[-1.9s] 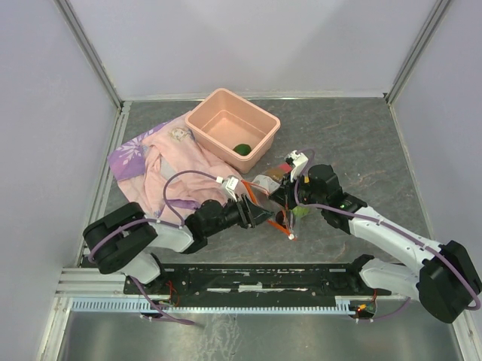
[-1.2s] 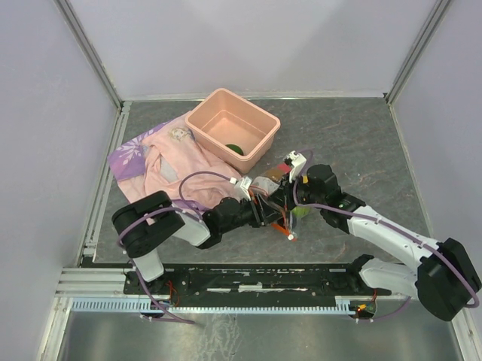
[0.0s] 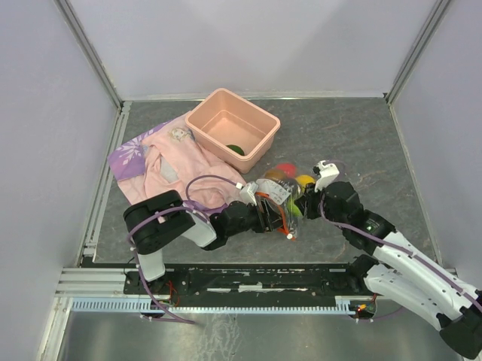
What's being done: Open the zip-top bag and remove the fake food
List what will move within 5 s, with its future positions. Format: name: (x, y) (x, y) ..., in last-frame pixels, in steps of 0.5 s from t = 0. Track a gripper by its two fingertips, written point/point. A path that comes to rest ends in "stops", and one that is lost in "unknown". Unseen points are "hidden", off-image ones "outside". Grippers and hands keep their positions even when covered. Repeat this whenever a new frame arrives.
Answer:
clear zip-top bag with orange zipper: (284, 198) (284, 198) (282, 196) (281, 196) (281, 195) (279, 195) (278, 195) stops
dark purple fake plum: (278, 218) (278, 218) (278, 217) (278, 216) (276, 216) (268, 215) (261, 213) hidden hidden hidden hidden
pink and purple cloth: (173, 169) (173, 169) (173, 169) (173, 169) (173, 169) (173, 170) (175, 172) (178, 175) (180, 178) stops
robot's left gripper: (278, 220)/(288, 220) (279, 220)/(289, 219) (280, 219)/(291, 218) (281, 219)/(292, 218) (278, 217)/(289, 216) (261, 216)/(277, 214) (243, 211)/(260, 209) (223, 196)/(241, 195) (193, 176)/(212, 173) (179, 155)/(197, 148) (199, 132)/(216, 128)
robot's right gripper: (295, 200)/(299, 199) (304, 217)/(304, 217) (296, 219)/(296, 219) (290, 219)/(290, 219) (290, 217)/(290, 217) (291, 217)/(291, 217) (291, 218)/(291, 218) (291, 216)/(291, 216) (291, 215)/(291, 215) (292, 213)/(292, 213) (300, 208)/(301, 207)

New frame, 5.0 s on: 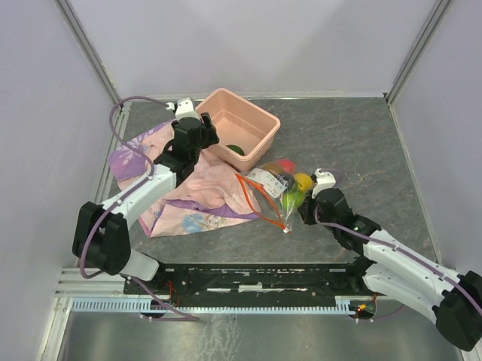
light green fake apple: (292, 200) (293, 201) (293, 201) (293, 201) (293, 201) (293, 201) hidden hidden hidden (285, 211) (280, 216)
robot's left gripper: (196, 133)/(213, 128) (221, 128)/(235, 124) (227, 122)/(239, 116) (204, 118)/(219, 117) (185, 146)/(201, 149) (205, 178)/(213, 179) (226, 195)/(231, 196) (242, 202)/(246, 202) (254, 200)/(259, 199) (253, 199)/(261, 196) (251, 194)/(261, 189)
robot's right gripper: (299, 208)/(299, 208) (308, 200)/(312, 200) (303, 196)/(316, 193) (273, 197)/(288, 186) (260, 191)/(274, 178) (254, 197)/(268, 182) (260, 195)/(269, 185) (266, 187)/(266, 187) (262, 188)/(262, 188) (259, 190)/(259, 190) (254, 192)/(254, 192)

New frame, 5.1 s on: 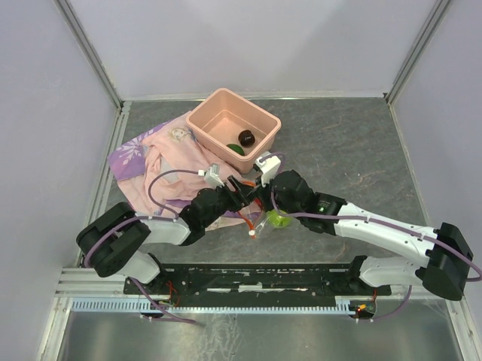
dark fake mangosteen with green cap: hidden hidden hidden hidden (280, 189) (279, 189) (274, 194) (270, 200) (263, 208) stops
light green fake apple: (279, 217) (280, 218) (282, 217) (286, 212) stops
robot's left gripper: (251, 194)/(261, 189) (262, 202)/(272, 199) (268, 200)/(277, 195) (272, 199)/(279, 192) (271, 198)/(278, 191) (273, 196)/(280, 188) (272, 194)/(279, 186) (272, 198)/(279, 191) (265, 198)/(279, 196) (259, 203)/(275, 203) (258, 200)/(274, 200)
robot's right gripper: (254, 192)/(254, 192) (256, 193)/(256, 193) (253, 192)/(253, 192) (256, 192)/(264, 186) (300, 168)/(303, 167) (292, 177)/(292, 177) (278, 182)/(278, 182) (279, 186)/(279, 186) (280, 186)/(285, 183) (268, 194)/(278, 189) (269, 197)/(269, 197)

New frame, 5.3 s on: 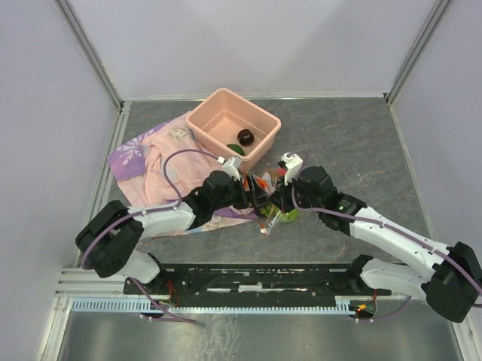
dark fake mangosteen with green cap: (263, 210) (264, 209) (266, 209) (267, 207) (268, 206) (266, 204) (260, 202) (252, 196) (243, 181) (233, 166) (237, 139)
robot's left gripper: (256, 198)/(271, 196) (251, 205)/(268, 205) (255, 209)/(271, 211) (255, 203)/(273, 206) (256, 200)/(274, 205) (258, 201)/(274, 205) (252, 200)/(267, 203) (246, 197)/(259, 201) (233, 184)/(246, 186) (227, 166)/(239, 165) (230, 140)/(243, 136)
robot's right gripper: (268, 199)/(268, 199) (269, 200)/(269, 200) (270, 204)/(270, 204) (269, 204)/(269, 204) (270, 205)/(270, 205) (271, 206)/(271, 206) (273, 205)/(273, 205) stops

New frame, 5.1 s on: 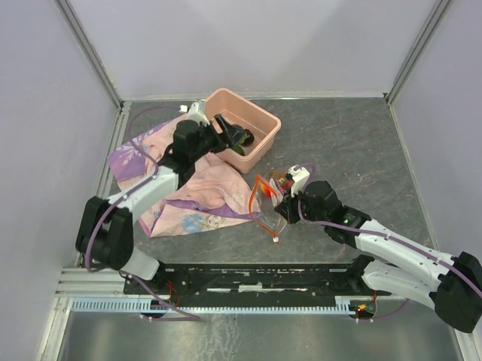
clear zip-top bag with orange zipper: (280, 202) (280, 202) (281, 203) (281, 205) (279, 208) (277, 211) (276, 213) (277, 211) (278, 210) stops
dark purple fake plum: (246, 138) (233, 132) hidden (219, 142) (216, 139) (213, 137) stops
dark fake mangosteen with green cap: (238, 136) (257, 141) (259, 141) (257, 139) (251, 136) (246, 133) (242, 132) stops
brown fake kiwi: (278, 178) (278, 178) (279, 180) (278, 182) (276, 184) (273, 187) (271, 188) stops
robot's left gripper: (230, 137)/(244, 132) (219, 119)/(238, 110) (211, 129)/(229, 124) (220, 170)/(231, 172) (238, 203)/(245, 211) (236, 213)/(241, 217) (251, 226)/(256, 229) (256, 219)/(264, 222) (261, 218)/(270, 224) (263, 219)/(277, 228) (266, 216)/(280, 224)
robot's right gripper: (275, 208)/(275, 208) (275, 208)/(275, 208) (276, 208)/(276, 208) (278, 210)/(278, 210) (279, 212)/(279, 212) (273, 215)/(273, 215) (265, 216)/(265, 216) (268, 216)/(277, 205) (314, 201)/(314, 201) (300, 215)/(300, 215) (295, 209)/(296, 209)

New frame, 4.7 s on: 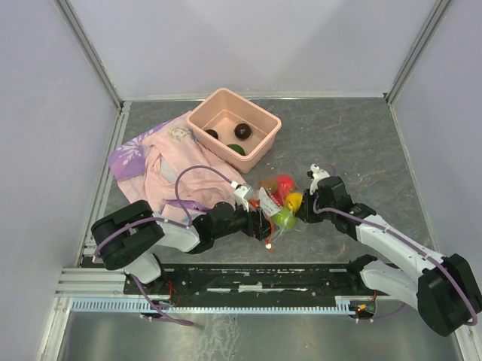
clear zip-top bag with orange zipper: (278, 208) (278, 206) (276, 204) (274, 203) (272, 202) stops
light green fake apple: (284, 218) (285, 217) (279, 217) (273, 217) (269, 217) (266, 219) (264, 219) (264, 219) (264, 219) (260, 218) (258, 218)
yellow fake lemon: (294, 202) (294, 199) (289, 198) (285, 198) (281, 198) (279, 199) (280, 198) (283, 198) (285, 197) stops
brown fake kiwi: (269, 187) (267, 186) (265, 185) (263, 184) stops
robot's left gripper: (264, 217)/(278, 226) (265, 216)/(280, 224) (266, 216)/(280, 223) (264, 214)/(280, 220) (262, 214)/(277, 219) (259, 216)/(274, 219) (257, 215)/(271, 216) (258, 216)/(271, 216) (257, 213)/(270, 214) (252, 215)/(265, 214) (251, 214)/(263, 214)
robot's right gripper: (296, 214)/(297, 214) (293, 205)/(294, 205) (289, 210)/(290, 209) (282, 210)/(284, 210) (275, 212)/(277, 211) (278, 215)/(278, 215) (280, 216)/(280, 216) (280, 208)/(280, 207) (283, 206)/(287, 204) (283, 204)/(289, 201) (276, 197)/(284, 196)

